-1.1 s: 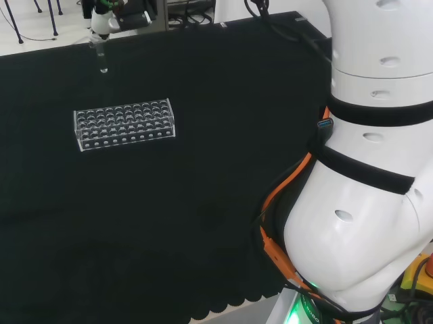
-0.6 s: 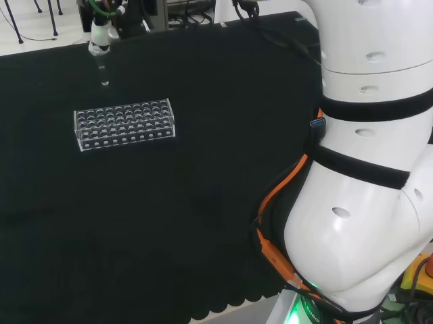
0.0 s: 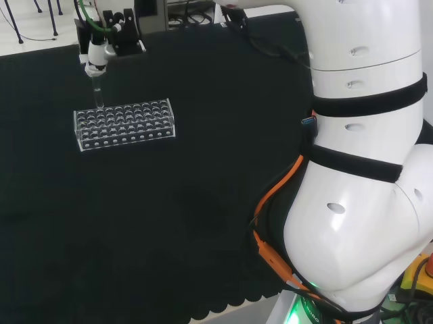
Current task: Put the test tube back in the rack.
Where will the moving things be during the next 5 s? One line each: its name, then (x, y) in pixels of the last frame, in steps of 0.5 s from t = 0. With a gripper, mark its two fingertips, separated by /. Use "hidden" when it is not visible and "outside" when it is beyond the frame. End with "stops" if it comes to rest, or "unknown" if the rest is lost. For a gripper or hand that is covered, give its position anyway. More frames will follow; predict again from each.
clear glass test tube: (96, 82) (91, 88) (93, 94) (98, 99) (94, 98) (94, 99) (97, 101) (96, 102) (95, 105) (97, 110) (97, 112)
robot gripper: (95, 73)/(93, 63) (90, 80)/(89, 70) (92, 86)/(90, 76) (97, 91)/(95, 80) (93, 90)/(91, 80) (93, 92)/(91, 81) (96, 93)/(94, 82) (95, 95)/(92, 84) (93, 99)/(91, 88) (94, 104)/(92, 93) (95, 106)/(93, 95)

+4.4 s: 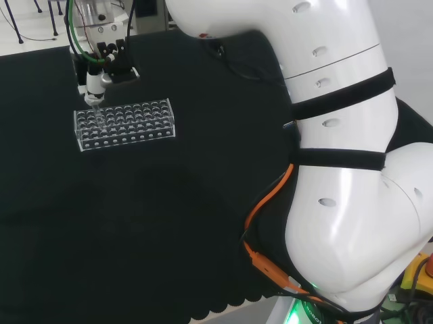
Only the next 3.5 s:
clear glass test tube: (97, 109) (97, 111) (98, 113) (99, 117) (101, 121) stops
robot gripper: (94, 103)/(92, 92) (95, 105)/(93, 95) (95, 107)/(93, 97) (97, 111)/(94, 101) (98, 116)/(96, 105) (93, 111)/(88, 98) (86, 104)/(79, 88) (80, 98)/(71, 80)

